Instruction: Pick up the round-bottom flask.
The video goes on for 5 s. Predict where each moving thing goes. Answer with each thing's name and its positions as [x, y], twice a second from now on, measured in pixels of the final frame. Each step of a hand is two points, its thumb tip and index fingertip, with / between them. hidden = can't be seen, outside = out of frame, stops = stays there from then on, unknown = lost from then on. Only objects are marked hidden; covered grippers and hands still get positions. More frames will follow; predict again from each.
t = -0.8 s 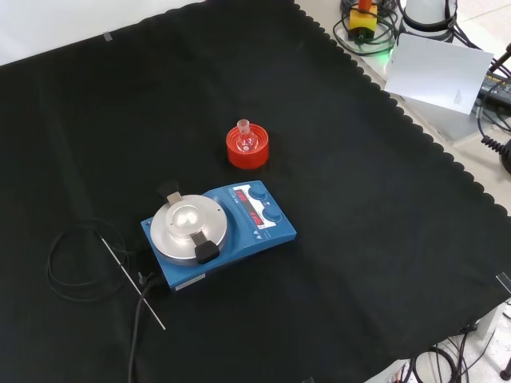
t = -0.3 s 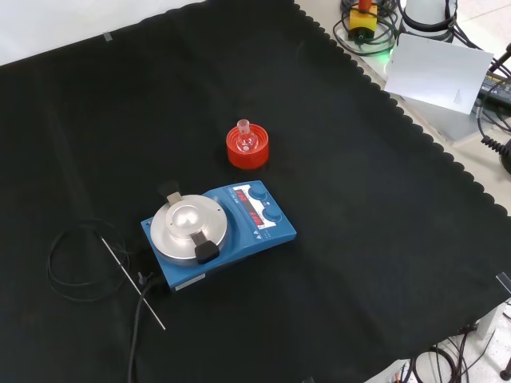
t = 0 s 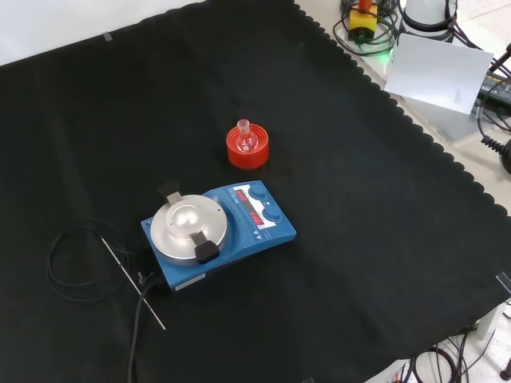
white robot hand: outside outside [260, 14]/[222, 10] [263, 42]/[222, 38] [264, 76]/[225, 73] [261, 98]/[228, 98] [259, 110]/[227, 111] [258, 121]/[225, 123] [256, 127]/[224, 128] [254, 130]/[225, 132] [254, 132]/[229, 132]

